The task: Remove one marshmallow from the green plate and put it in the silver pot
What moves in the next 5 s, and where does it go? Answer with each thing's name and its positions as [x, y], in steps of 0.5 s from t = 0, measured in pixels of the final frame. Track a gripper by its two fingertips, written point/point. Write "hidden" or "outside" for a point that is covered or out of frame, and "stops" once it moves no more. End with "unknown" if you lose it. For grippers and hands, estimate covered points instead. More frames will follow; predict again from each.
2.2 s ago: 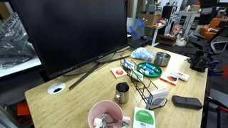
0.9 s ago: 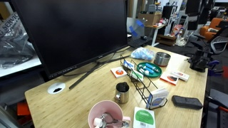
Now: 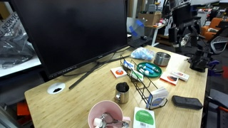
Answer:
gripper: [193, 47]/[179, 52] [193, 46]/[179, 52] [184, 53]/[168, 58] [173, 63]/[159, 67] [173, 63]/[159, 67] [169, 65]/[154, 67] [160, 68]/[147, 66] [160, 68]/[147, 66] [157, 71]/[147, 67] [157, 71]/[147, 67] [156, 72]/[146, 68]

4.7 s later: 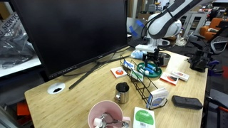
white marshmallow: [147, 73] [147, 73] [147, 73] [146, 73] [145, 72] [145, 69] [147, 60] [152, 53] [159, 51] [161, 56] hidden
gripper: [157, 71]/[147, 67] [155, 74]/[146, 70] [153, 74]/[144, 69] [149, 74]/[143, 70] [147, 74]/[145, 71] [147, 71]/[145, 70] [148, 61]/[146, 59] [154, 54]/[152, 52] [160, 52]/[159, 50] [163, 56]/[161, 53] [161, 55]/[158, 49]

